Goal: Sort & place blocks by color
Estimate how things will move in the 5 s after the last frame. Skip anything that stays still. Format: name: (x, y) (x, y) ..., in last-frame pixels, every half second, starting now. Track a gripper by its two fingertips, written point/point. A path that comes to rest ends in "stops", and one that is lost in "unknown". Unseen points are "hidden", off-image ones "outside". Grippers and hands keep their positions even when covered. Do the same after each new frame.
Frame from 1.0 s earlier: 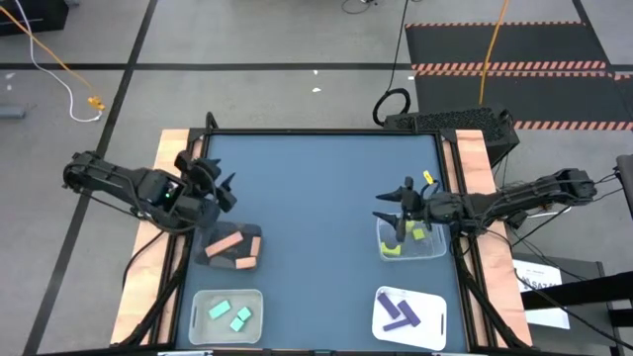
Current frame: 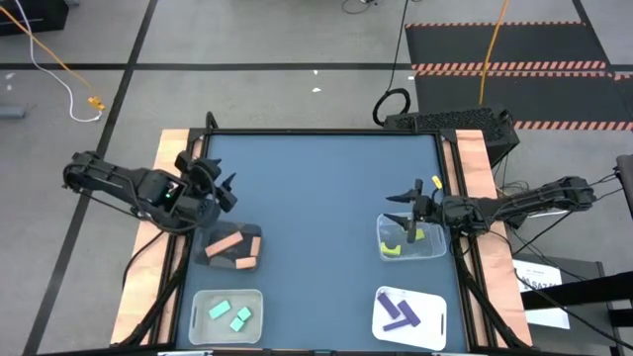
robot's left gripper: (222, 160)/(235, 172) (245, 180)/(257, 191) (243, 174)/(255, 182) (243, 162)/(256, 169) (243, 154)/(254, 162) (240, 155)/(251, 163) (240, 155)/(251, 162) (232, 147)/(243, 154) (209, 134)/(220, 138) (180, 126)/(190, 128) (169, 124)/(179, 124)
robot's right gripper: (383, 214)/(386, 200) (383, 214)/(386, 200) (383, 215)/(386, 200) (383, 215)/(386, 201) (383, 215)/(386, 201) (383, 215)/(386, 201) (383, 215)/(386, 201) (389, 207)/(392, 193) (402, 179)/(408, 167) (415, 158)/(423, 149) (438, 135)/(450, 131)

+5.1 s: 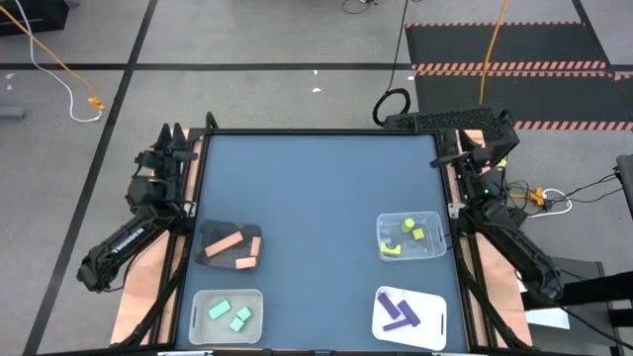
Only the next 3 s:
robot's right gripper: (443, 132)/(455, 130) (455, 128)/(469, 127) stops

